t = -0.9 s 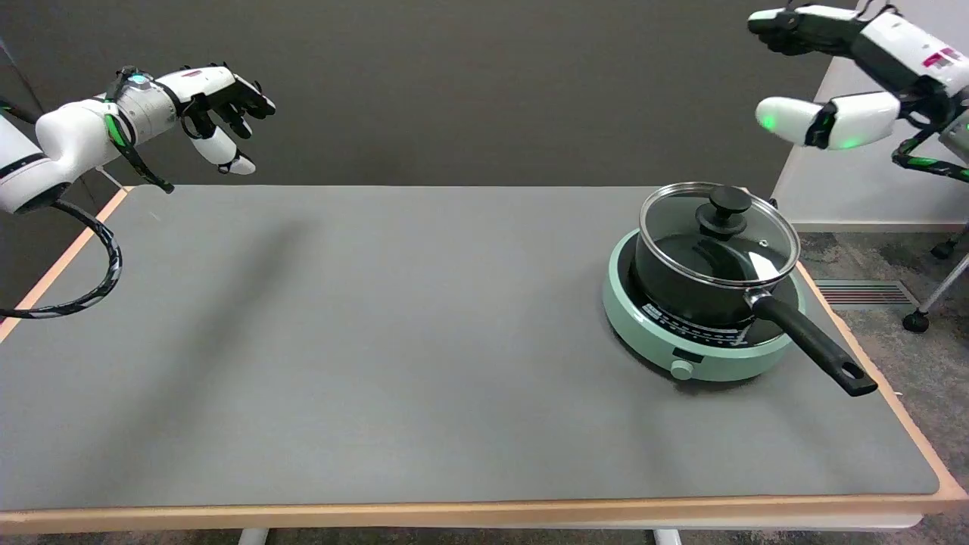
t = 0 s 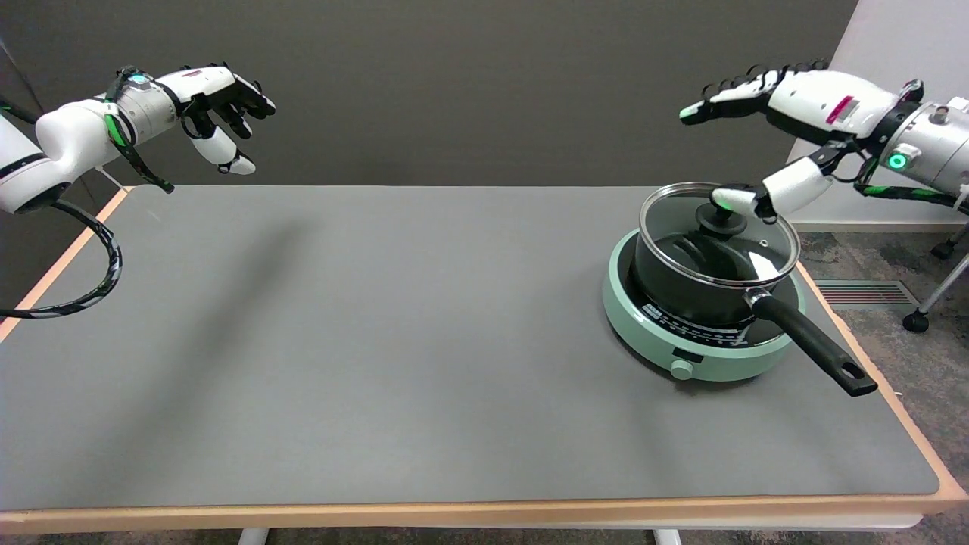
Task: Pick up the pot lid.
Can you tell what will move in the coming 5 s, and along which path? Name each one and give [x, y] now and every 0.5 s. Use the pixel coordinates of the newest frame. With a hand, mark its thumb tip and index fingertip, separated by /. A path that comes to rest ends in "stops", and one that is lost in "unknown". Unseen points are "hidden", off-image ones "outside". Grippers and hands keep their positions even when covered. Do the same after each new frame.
right robot hand: [715, 197]/[683, 117] [714, 216]/[676, 145] [716, 216]/[682, 159] [719, 221]/[685, 169] [722, 223]/[700, 186] [719, 223]/[710, 195] [716, 221]/[715, 198] [719, 221]/[710, 196] [721, 221]/[706, 194] [724, 225]/[714, 188] [728, 225]/[720, 182]

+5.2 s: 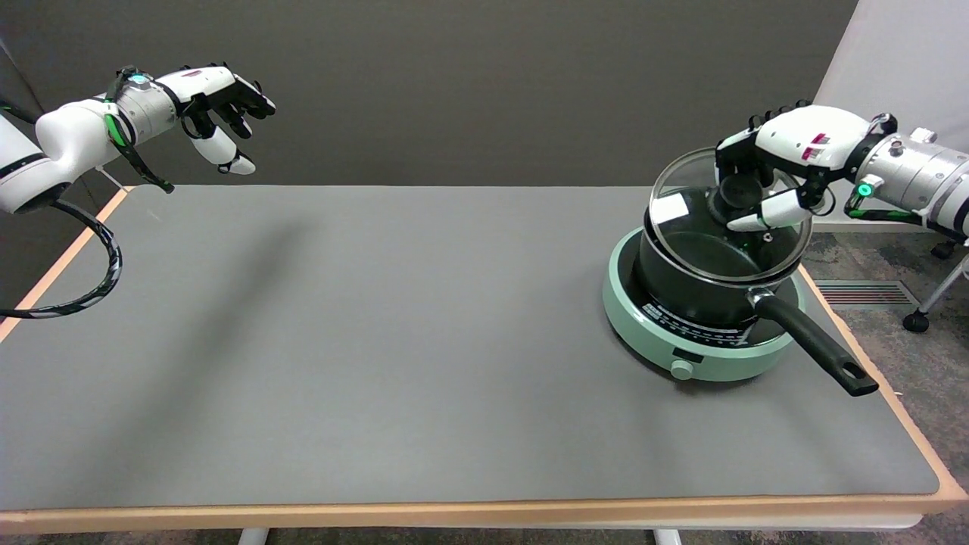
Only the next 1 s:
glass pot lid: [730, 215] [713, 175] [697, 135]
right robot hand: [730, 224]/[721, 180] [717, 185]/[711, 143] [705, 146]/[701, 106]

